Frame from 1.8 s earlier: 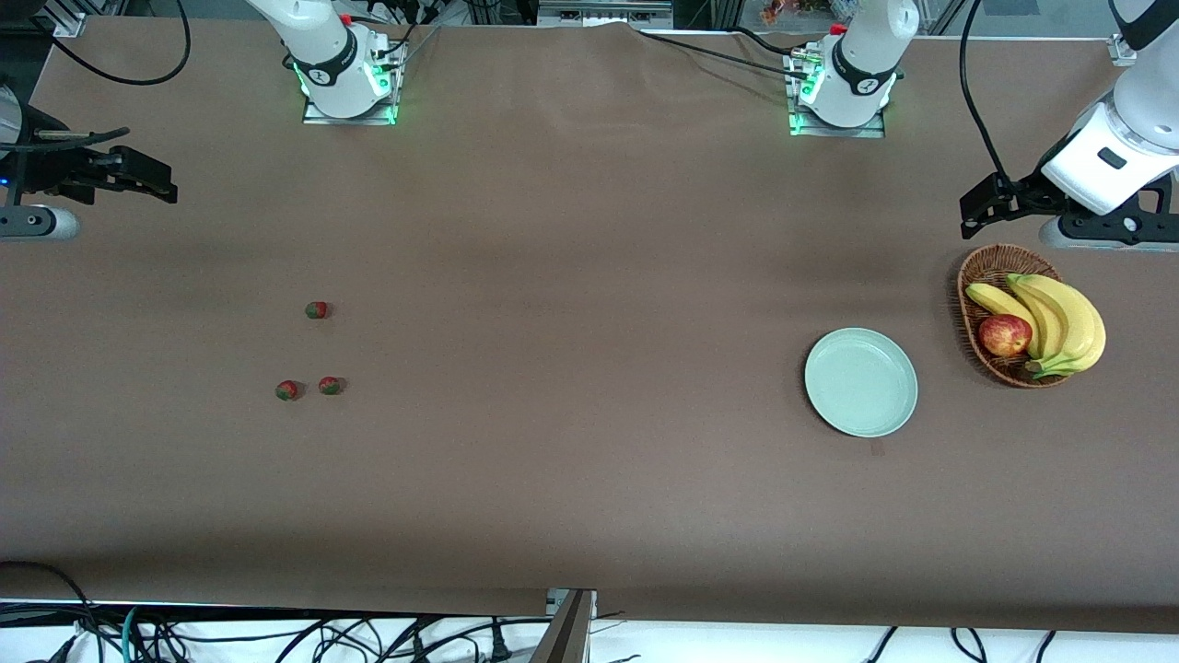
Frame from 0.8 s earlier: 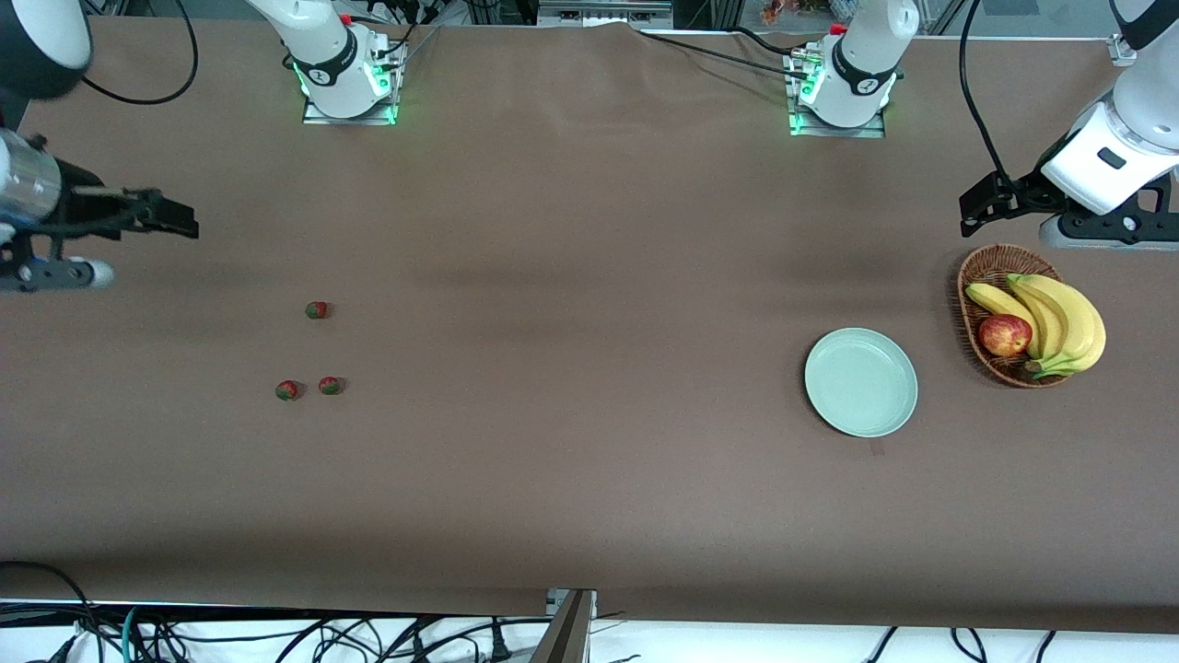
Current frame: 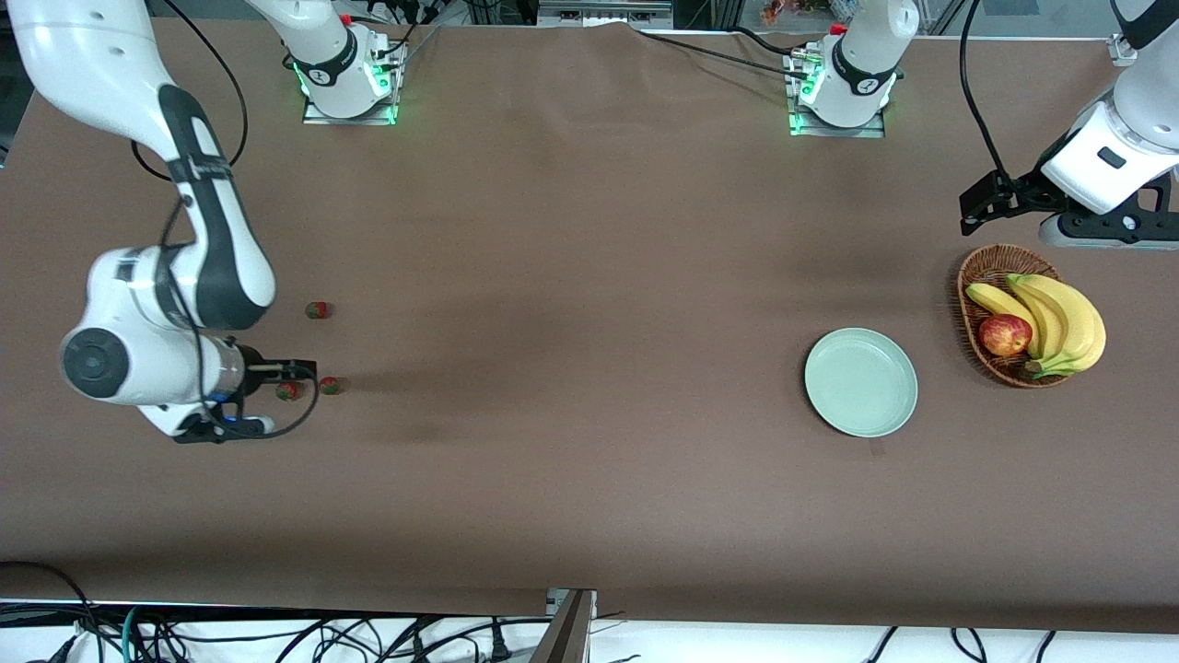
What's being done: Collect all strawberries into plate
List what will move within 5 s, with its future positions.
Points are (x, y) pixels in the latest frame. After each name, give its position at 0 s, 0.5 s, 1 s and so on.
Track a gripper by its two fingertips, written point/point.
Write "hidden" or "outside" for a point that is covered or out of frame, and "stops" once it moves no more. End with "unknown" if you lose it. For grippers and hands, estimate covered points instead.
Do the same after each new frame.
small red strawberry: (330, 385) (330, 385) hidden hidden hidden hidden hidden hidden hidden (648, 331) (648, 331)
robot's left gripper: (964, 229)/(1038, 231) (964, 229)/(1037, 231) (963, 228)/(1036, 231) (963, 228)/(1036, 231) (964, 228)/(1037, 230) (964, 227)/(1037, 229) (964, 226)/(1037, 228) (964, 226)/(1037, 228) (963, 226)/(1036, 228) (885, 225)/(954, 236) (758, 310)/(814, 311)
robot's right gripper: (256, 376)/(309, 373) (292, 390)/(340, 386) (299, 388)/(346, 384) (317, 385)/(340, 383) (365, 395)/(382, 393) (502, 360)/(518, 363) (625, 338)/(640, 341) (640, 332)/(662, 336) (538, 370)/(588, 376) (380, 375)/(434, 366) (264, 386)/(313, 370)

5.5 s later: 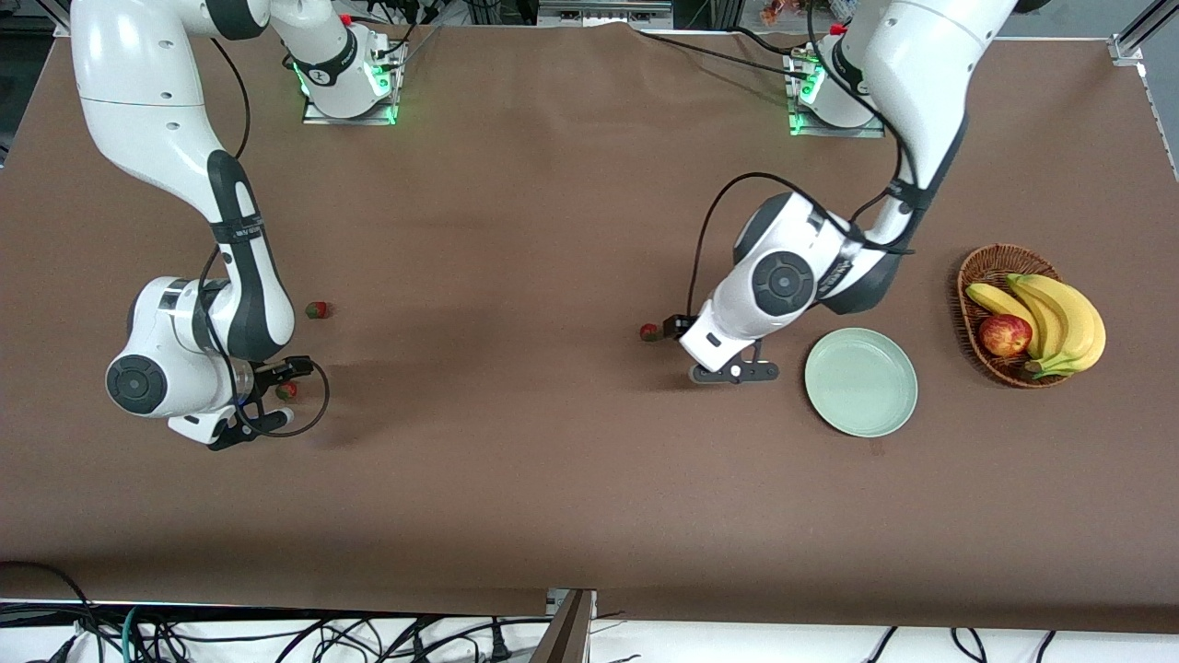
small red strawberry: (287, 390) (287, 390) (314, 388) (362, 384) (412, 378) (483, 367) (569, 357) hidden hidden (683, 357) hidden
robot's left gripper: (677, 334)/(727, 333) (632, 332)/(680, 329) (630, 329)/(662, 327) (636, 332)/(665, 331) (647, 339)/(663, 338) (745, 358)/(763, 360) (839, 372)/(855, 379) (822, 368)/(839, 377) (813, 360)/(853, 384) (778, 356)/(825, 375) (687, 355)/(736, 358)
robot's right gripper: (257, 387)/(303, 370) (264, 392)/(301, 379) (277, 390)/(292, 384) (326, 389)/(342, 385) (409, 371)/(426, 370) (477, 358)/(493, 360) (596, 347)/(611, 351) (649, 340)/(668, 342) (580, 361)/(629, 371) (448, 368)/(502, 375) (314, 376)/(369, 371)

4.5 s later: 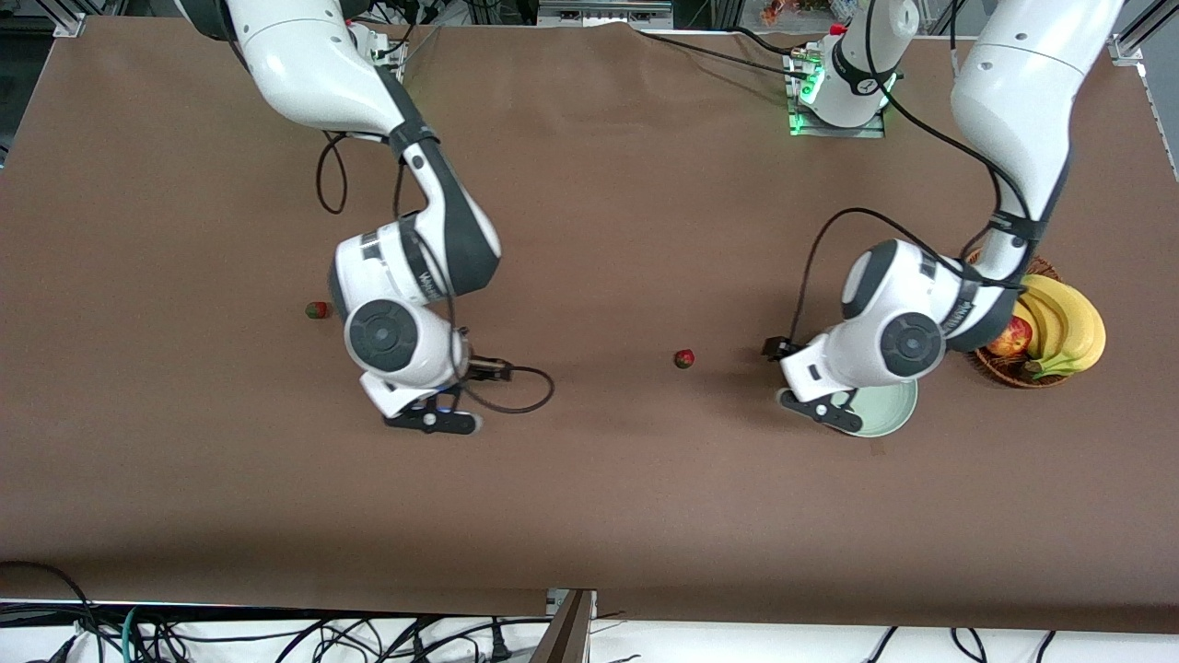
small red strawberry: (317, 309) (317, 309) (317, 309) hidden hidden hidden hidden hidden hidden hidden (632, 363)
robot's left gripper: (772, 356)/(820, 374) (686, 356)/(734, 359) (675, 367)/(720, 366) (671, 362)/(710, 357) (684, 363)/(700, 361) (743, 358)/(761, 358) (831, 356)/(849, 362) (838, 351)/(855, 358) (827, 346)/(865, 364) (802, 347)/(847, 366) (753, 342)/(796, 350)
robot's right gripper: (440, 369)/(494, 374) (309, 376)/(364, 371) (286, 350)/(336, 347) (289, 320)/(336, 318) (292, 311)/(336, 309) (309, 311)/(326, 310) (348, 340)/(365, 339) (509, 342)/(525, 347) (630, 331)/(645, 335) (625, 334)/(663, 342) (529, 362)/(581, 367)

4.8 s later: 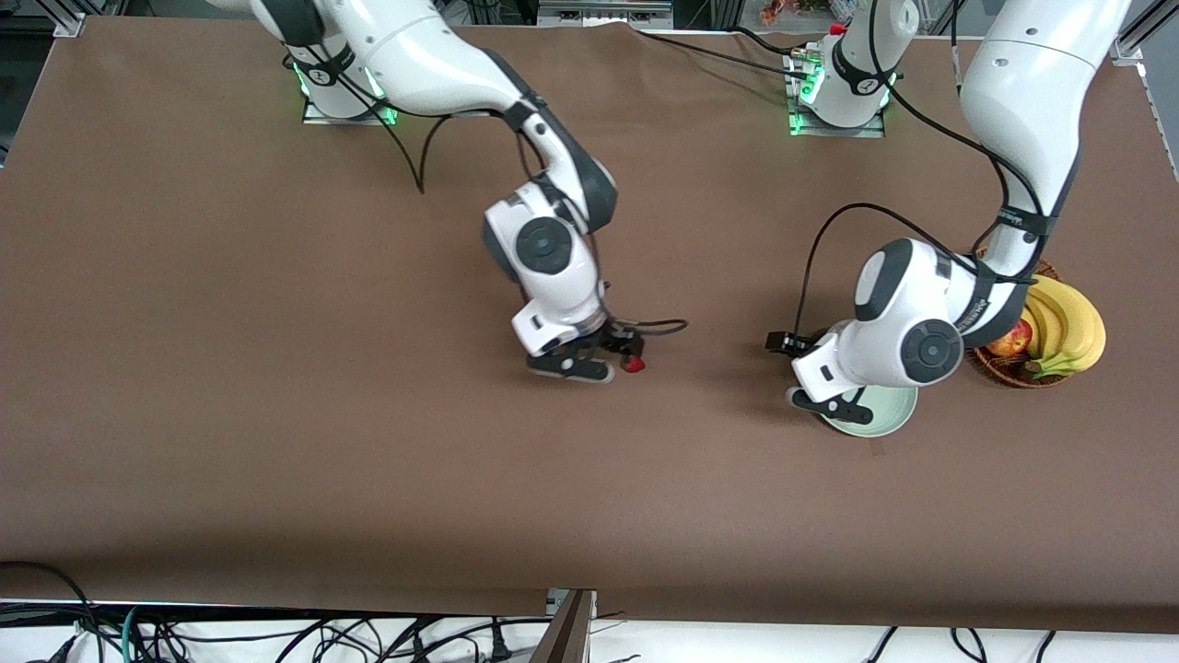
robot's left gripper: (772, 346)/(817, 358) (692, 340)/(737, 342) (632, 354)/(675, 354) (604, 361)/(646, 360) (608, 372)/(649, 371) (621, 369)/(644, 369) (652, 380)/(674, 379) (767, 362)/(790, 367) (833, 362)/(853, 374) (829, 359)/(871, 388) (835, 357)/(884, 388)
robot's right gripper: (574, 352)/(623, 359) (443, 359)/(499, 356) (279, 327)/(341, 323) (163, 240)/(235, 239) (101, 188)/(179, 192) (95, 191)/(173, 195) (91, 201)/(169, 204) stops

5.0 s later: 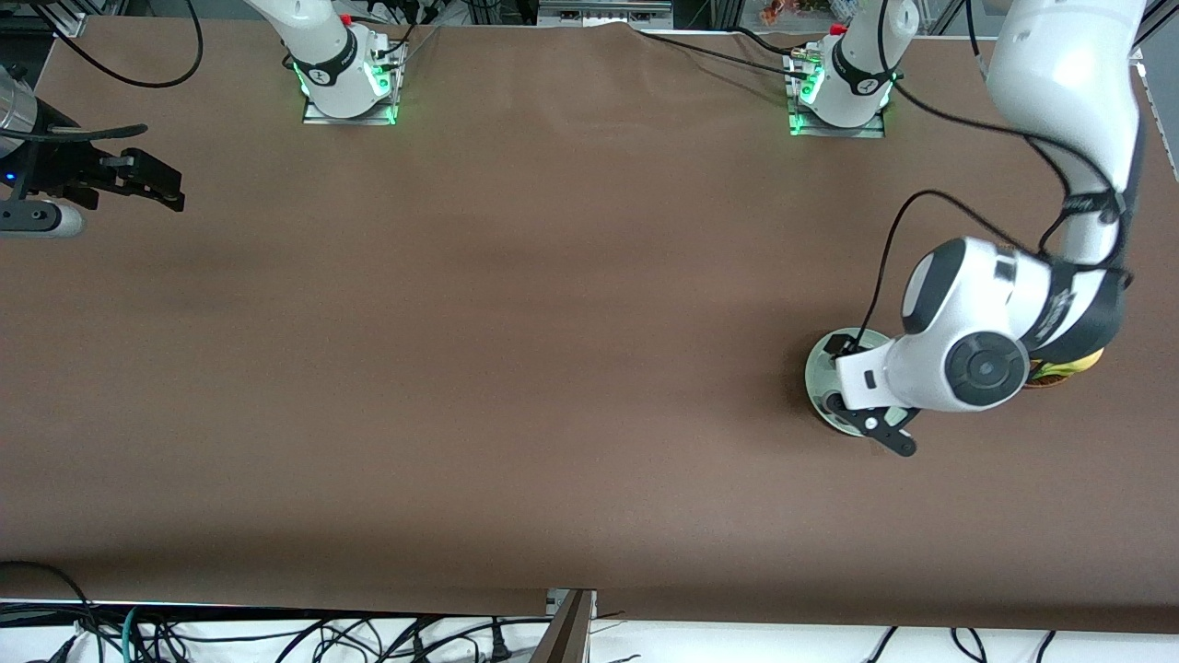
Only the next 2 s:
robot's left gripper: (838, 355)/(887, 386) (954, 322)/(1033, 349) (965, 299)/(1046, 313) (972, 301)/(1049, 311) (978, 290)/(1052, 295)

